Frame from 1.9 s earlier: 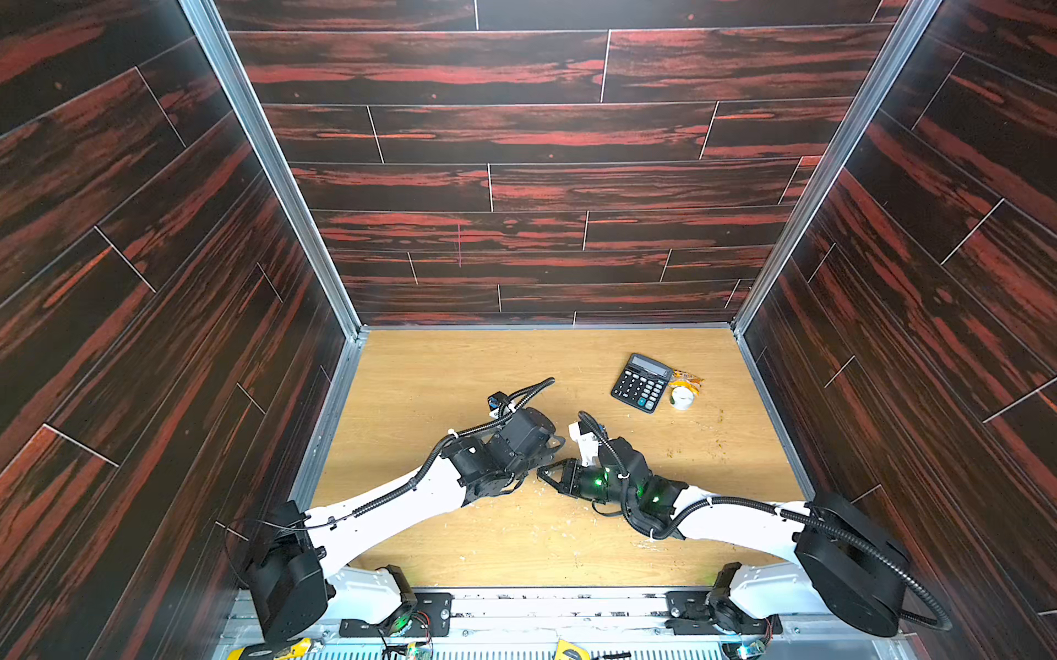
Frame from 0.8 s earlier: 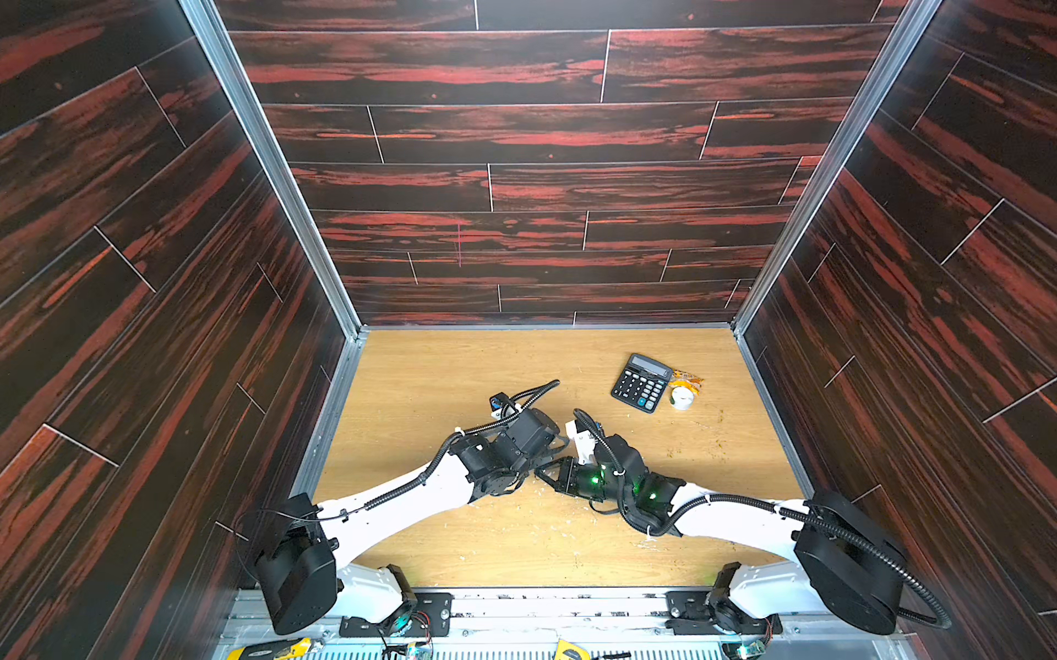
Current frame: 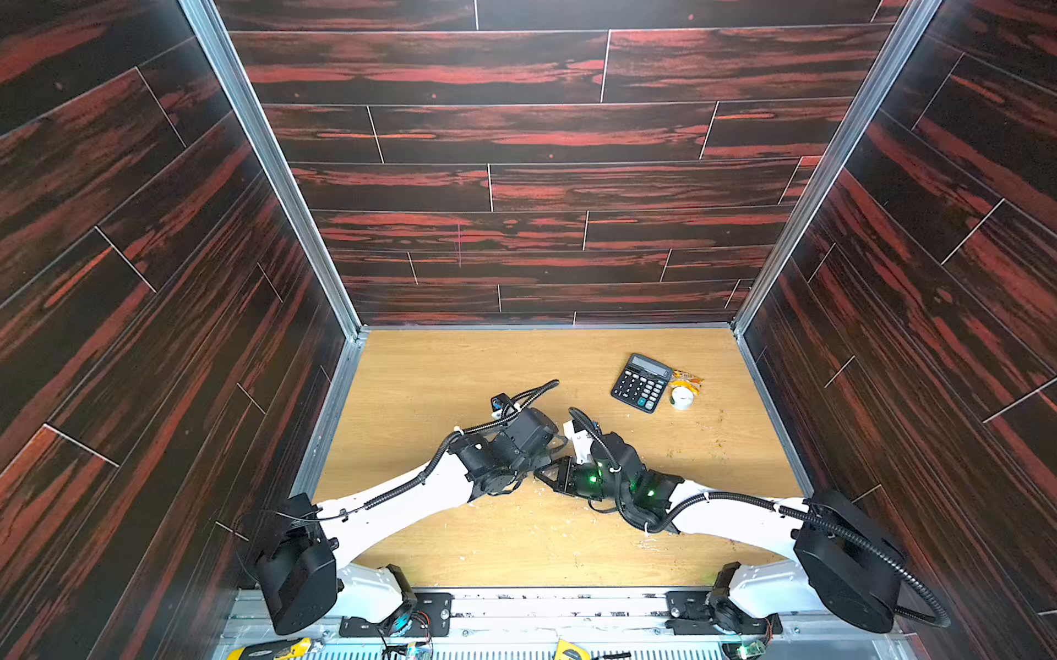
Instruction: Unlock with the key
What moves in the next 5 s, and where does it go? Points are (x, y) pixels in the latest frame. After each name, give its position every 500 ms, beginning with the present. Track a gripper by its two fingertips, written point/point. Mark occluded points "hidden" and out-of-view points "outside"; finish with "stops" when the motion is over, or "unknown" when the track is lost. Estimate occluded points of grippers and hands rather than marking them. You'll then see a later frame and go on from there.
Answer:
small black padlock: hidden hidden hidden hidden hidden (538, 445) (536, 442) (533, 437) (530, 431) stops
robot's left gripper: (527, 450)/(540, 445) (532, 454)/(546, 449) (536, 452)/(549, 447) (541, 447)/(555, 444) (535, 440)/(548, 436) (531, 438)/(544, 434) (530, 437)/(543, 432) (530, 435)/(542, 430) (528, 429)/(539, 423) (529, 423)/(539, 418) (530, 420)/(541, 414)
robot's right gripper: (535, 471)/(536, 471) (539, 467)/(540, 467) (542, 463)/(543, 463) (546, 458)/(547, 458) (541, 456)/(542, 456) (539, 456)/(539, 457) (536, 455)/(536, 455) (535, 453)/(535, 454) (532, 447)/(532, 447) (532, 442)/(532, 442) (531, 438)/(531, 438)

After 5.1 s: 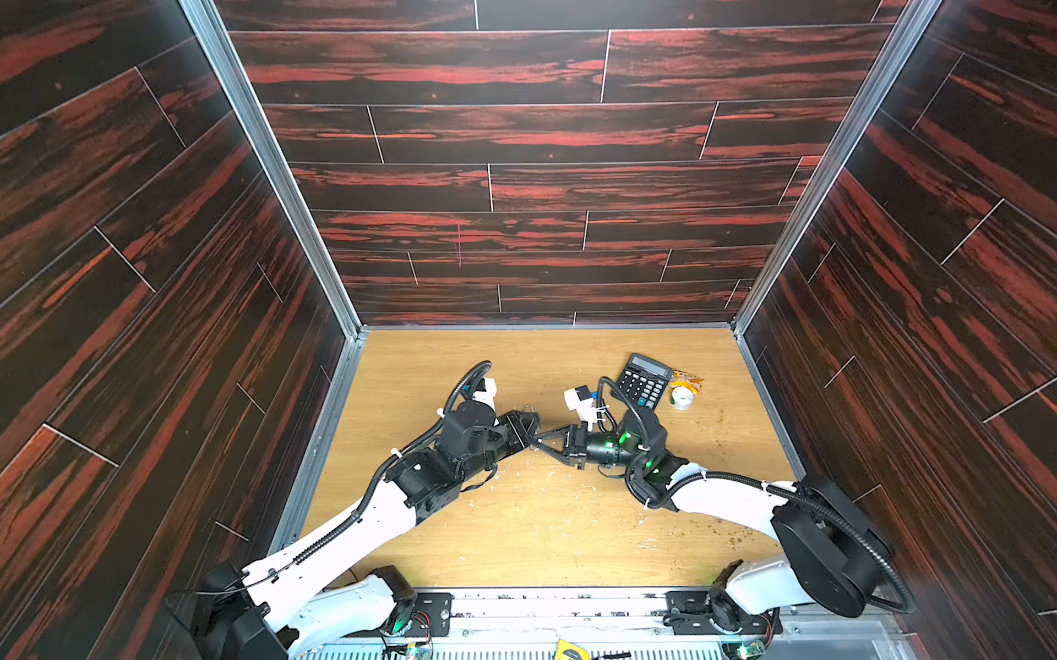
robot's left gripper: (528, 424)/(539, 418) (528, 434)/(540, 428) (530, 438)/(542, 432) (526, 434)/(539, 429) (511, 423)/(531, 416) (515, 426)/(542, 416) (529, 428)/(546, 420) (534, 429)/(547, 422) (530, 430)/(542, 423) (526, 424)/(538, 417) (501, 413)/(516, 415)
robot's right gripper: (530, 441)/(530, 442) (531, 449)/(532, 449) (533, 449)/(534, 449) (531, 446)/(532, 446) (535, 444)/(535, 443) (536, 443)/(536, 443) (537, 444)/(537, 444) (538, 445)/(539, 445) (531, 447)/(532, 448) (530, 445)/(530, 445) (548, 435)/(562, 432)

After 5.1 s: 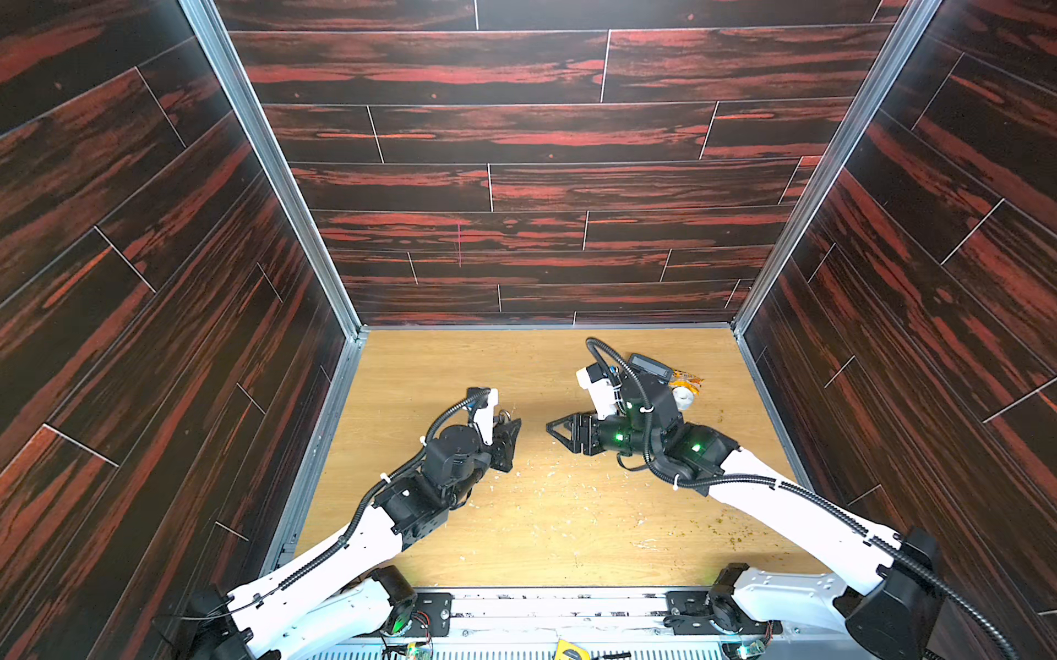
small black padlock: (507, 426) (528, 429) (535, 432) (536, 434) (543, 438) stops
small silver key: (505, 416) hidden hidden (543, 429) (549, 432) (554, 438) (555, 440) hidden hidden hidden (553, 435)
robot's left gripper: (505, 418)/(520, 422) (529, 420)/(542, 429) (535, 424)/(547, 434) (535, 423)/(546, 434) (541, 427)/(552, 439) (550, 434)/(559, 448) (553, 434)/(561, 449) (557, 432)/(565, 447) (559, 431)/(566, 446) (553, 423)/(565, 442) (539, 420)/(560, 452)
robot's right gripper: (547, 428)/(563, 424) (531, 422)/(552, 415) (530, 412)/(554, 406) (546, 430)/(568, 422) (560, 420)/(569, 411) (559, 434)/(559, 422) stops

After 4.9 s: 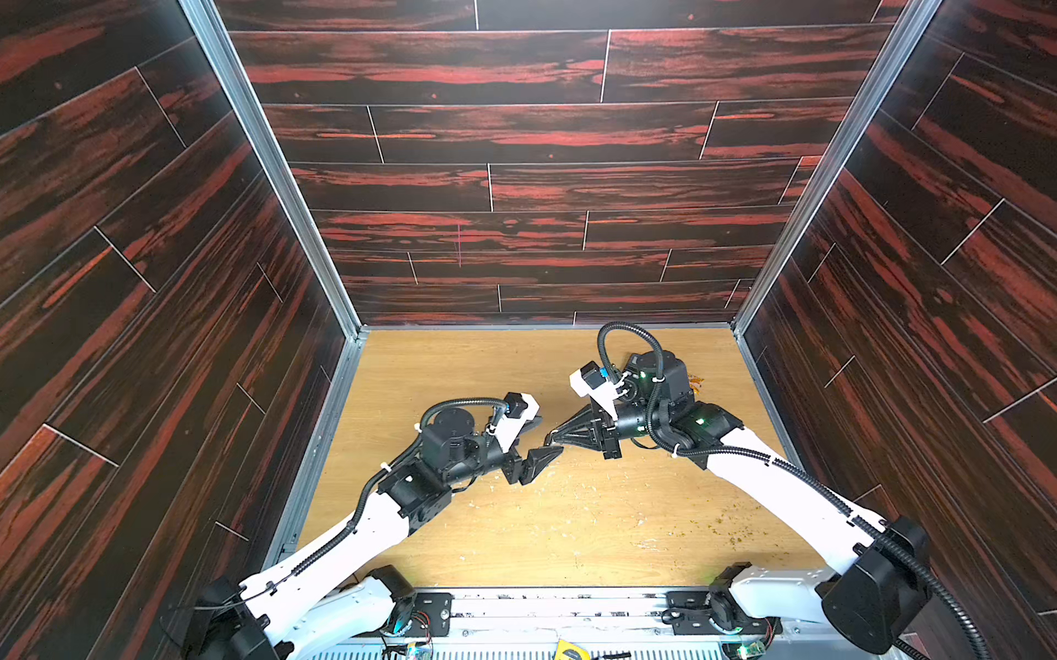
small black padlock: (550, 441) (548, 441) (550, 441) (551, 441) (551, 436) (547, 423) (530, 408) (514, 403) hidden hidden (527, 452)
small silver key: (553, 436) (553, 434) (555, 434) (556, 434) (555, 430) (551, 418) (536, 402) (517, 393) hidden hidden (519, 465)
robot's left gripper: (542, 420)/(561, 449) (537, 424)/(558, 456) (555, 435)/(566, 455) (560, 440)/(565, 452) (556, 435)/(562, 447) (541, 414)/(552, 424) (528, 404)/(541, 410) (510, 409)/(523, 412) (516, 452)/(528, 455) (510, 452)/(533, 458) (411, 388)/(454, 380)
robot's right gripper: (554, 437)/(554, 435) (554, 436)/(554, 434) (556, 436)/(556, 435) (558, 436)/(558, 435) (557, 434)/(557, 433) (551, 419)/(552, 418) (544, 409)/(547, 408) (574, 413)/(585, 414) (613, 418)/(627, 422) (626, 416)/(643, 421) (712, 406)/(740, 421)

